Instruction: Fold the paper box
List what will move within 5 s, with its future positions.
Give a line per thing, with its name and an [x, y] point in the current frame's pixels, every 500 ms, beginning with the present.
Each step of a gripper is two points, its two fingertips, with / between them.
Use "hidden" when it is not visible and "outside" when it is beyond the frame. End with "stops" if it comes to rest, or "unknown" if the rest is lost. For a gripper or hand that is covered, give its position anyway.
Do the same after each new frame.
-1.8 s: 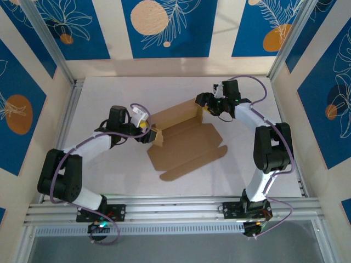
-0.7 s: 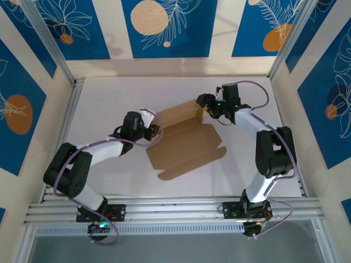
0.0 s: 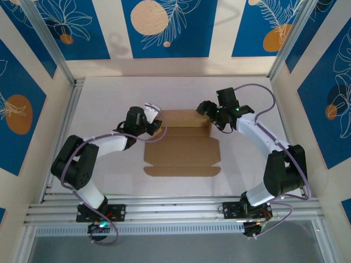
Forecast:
brown cardboard box: [182, 143] [186, 144] [187, 144] [186, 143] [186, 143] [184, 143] [182, 146] [181, 145] [176, 145] [172, 146] [169, 145]
robot's right gripper: [200, 111]/[213, 121] [194, 105]/[202, 108] [178, 114]/[181, 116] [177, 114]/[181, 116] [177, 114]/[180, 116] [175, 115]/[179, 118] [185, 89]/[194, 95] [183, 109]/[185, 111] [173, 115]/[175, 117] stops

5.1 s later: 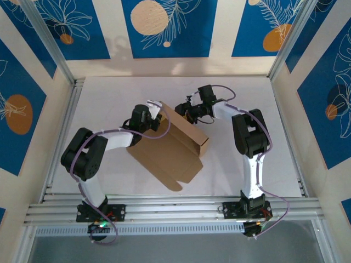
robot's left gripper: [157, 112]/[159, 114] [159, 113]/[164, 116] [161, 110]/[169, 115] [162, 111]/[164, 113] [162, 112]/[163, 112] [160, 111]/[161, 112] [157, 111]/[159, 112] [164, 115]/[165, 116] [164, 115]/[165, 116] [164, 116]/[165, 117] [167, 116]/[168, 117]
robot's right gripper: [172, 115]/[176, 120] [169, 104]/[176, 112] [167, 106]/[172, 114] [167, 107]/[171, 113] [167, 106]/[171, 114] [167, 106]/[170, 113] [164, 105]/[168, 112] [172, 108]/[176, 115] [170, 111]/[173, 115] [172, 110]/[176, 118] [184, 115]/[185, 117]

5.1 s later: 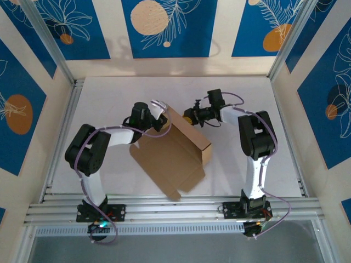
brown cardboard box: [171, 150] [167, 147] [160, 144] [145, 137] [144, 136] [144, 135] [140, 134] [174, 144] [175, 143] [179, 142] [185, 141]
robot's left gripper: [167, 114]/[168, 115] [163, 113]/[165, 113] [159, 108]/[165, 112] [157, 107]/[167, 113] [161, 112]/[170, 117] [160, 119]/[169, 123] [151, 121]/[160, 121] [158, 124]/[167, 122] [136, 101]/[150, 102] [148, 101]/[157, 99] [130, 104]/[142, 105]
robot's right gripper: [181, 118]/[182, 120] [173, 119]/[173, 120] [172, 117]/[175, 122] [181, 101]/[187, 108] [179, 108]/[189, 115] [173, 108]/[180, 114] [166, 105]/[172, 109] [158, 96]/[168, 101] [182, 95]/[193, 97] [170, 131]/[178, 126] [165, 104]/[172, 99]

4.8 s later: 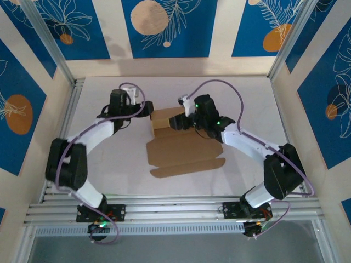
brown cardboard box: [185, 141] [185, 140] [181, 141] [176, 142] [173, 142] [172, 143] [172, 144] [168, 145] stops
robot's left gripper: [140, 106]/[152, 105] [140, 117]/[154, 121] [147, 122]/[157, 126] [155, 110]/[158, 112] [153, 107]/[161, 112] [153, 110]/[158, 112] [155, 112]/[158, 113] [155, 111]/[159, 113] [157, 111]/[160, 112] [158, 111]/[159, 112] [155, 109]/[157, 109]
robot's right gripper: [169, 120]/[176, 117] [173, 87]/[182, 85] [181, 98]/[191, 98] [184, 106]/[192, 109] [181, 102]/[188, 108] [177, 102]/[181, 109] [170, 112]/[174, 119] [166, 117]/[170, 123] [165, 114]/[168, 121] [163, 113]/[166, 120] [160, 111]/[163, 118]

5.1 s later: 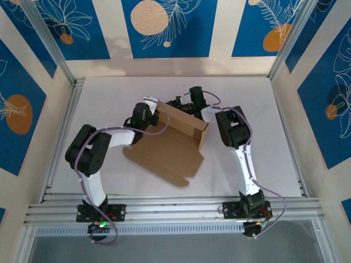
brown cardboard box: [167, 143] [165, 144] [145, 148] [146, 144] [146, 144] [146, 144] [152, 136] [152, 135] [152, 135] [153, 137] [160, 139]
robot's left gripper: [155, 109]/[156, 109] [153, 109]/[157, 110] [149, 112]/[159, 115] [153, 112]/[161, 114] [144, 119]/[155, 120] [128, 121]/[140, 120] [126, 124]/[138, 123] [135, 107]/[148, 107] [144, 110]/[153, 108] [158, 110]/[164, 111] [169, 119]/[174, 120]
robot's right gripper: [160, 110]/[163, 118] [160, 111]/[162, 118] [159, 116]/[162, 123] [171, 97]/[177, 105] [168, 108]/[178, 111] [169, 137]/[179, 136] [173, 125]/[182, 123] [175, 90]/[182, 93] [167, 97]/[171, 103] [159, 96]/[162, 103] [161, 97]/[164, 104]

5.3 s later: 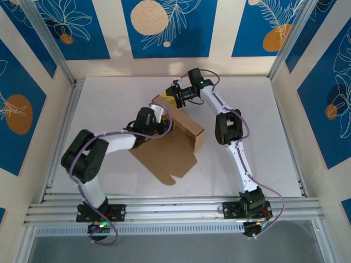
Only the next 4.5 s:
brown cardboard box: [166, 139] [166, 139] [163, 143] [163, 145] [163, 150] [163, 151] [161, 152] [160, 152] [162, 149] [158, 152]
robot's left gripper: [166, 121]/[173, 123] [144, 115]/[156, 120] [146, 110]/[155, 115] [145, 120]/[152, 123] [144, 120]/[153, 124] [144, 124]/[152, 127] [145, 119]/[152, 122] [147, 120]/[151, 121] stops
robot's right gripper: [162, 98]/[165, 104] [163, 96]/[166, 103] [152, 106]/[155, 114] [154, 112]/[156, 119] [150, 117]/[153, 123] stops

